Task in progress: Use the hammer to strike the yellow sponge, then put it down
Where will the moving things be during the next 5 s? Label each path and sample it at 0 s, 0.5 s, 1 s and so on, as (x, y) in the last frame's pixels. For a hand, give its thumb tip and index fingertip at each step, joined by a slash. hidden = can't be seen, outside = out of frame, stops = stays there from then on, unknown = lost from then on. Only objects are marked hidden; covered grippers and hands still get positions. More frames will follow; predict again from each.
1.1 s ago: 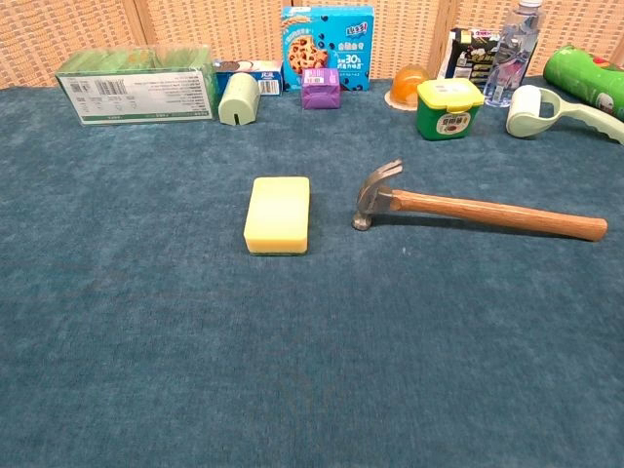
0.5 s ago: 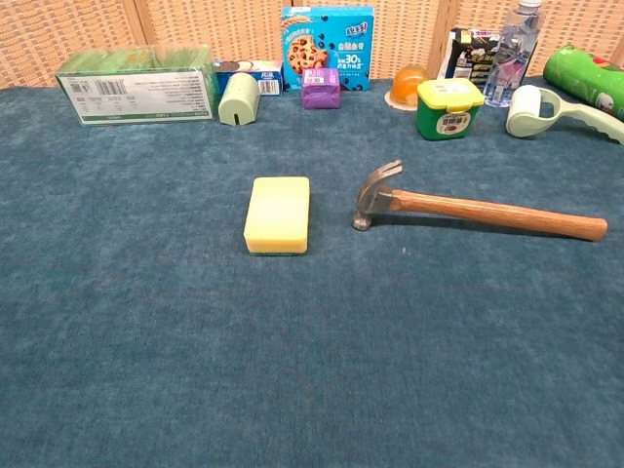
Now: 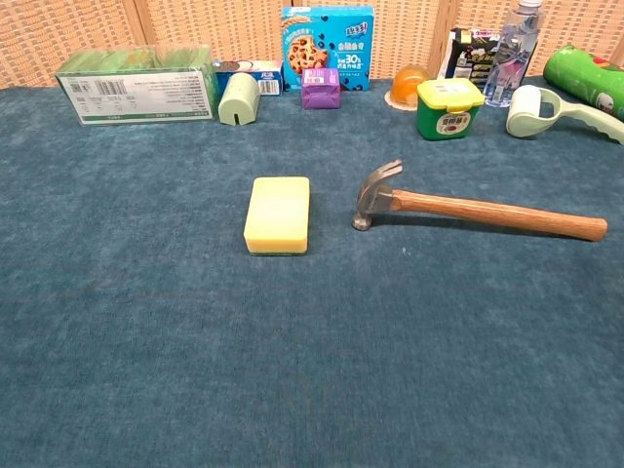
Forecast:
claw hammer with wooden handle: (470, 209) (470, 209) (470, 209) (470, 209) (460, 180) (441, 130) (409, 109) (374, 147) (361, 174) (371, 113) (395, 127)
right robot hand: outside (544, 193)/(503, 120) (520, 204)/(487, 146) (481, 223)/(461, 190) (436, 194)/(439, 169) (401, 139)/(417, 109) (381, 120)/(401, 91) (359, 165)/(364, 135) (343, 193)/(340, 166) (347, 132)/(357, 101) (373, 145)/(380, 115)

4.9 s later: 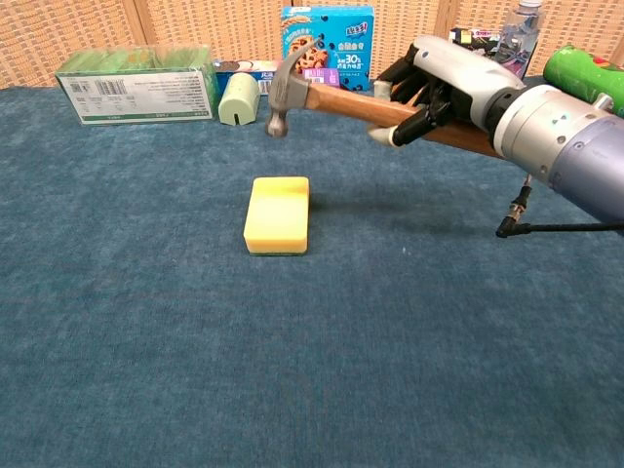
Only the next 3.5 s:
claw hammer with wooden handle: (395, 115) (398, 175) (422, 138) (498, 162) (521, 204) (524, 229) (523, 235) (523, 235)
right robot hand: (371, 133)/(381, 102) (381, 194)/(377, 168) (397, 158)/(397, 129) (472, 180)/(474, 153) (497, 216)/(492, 182) (504, 220)/(468, 141) (565, 155)/(579, 133) outside

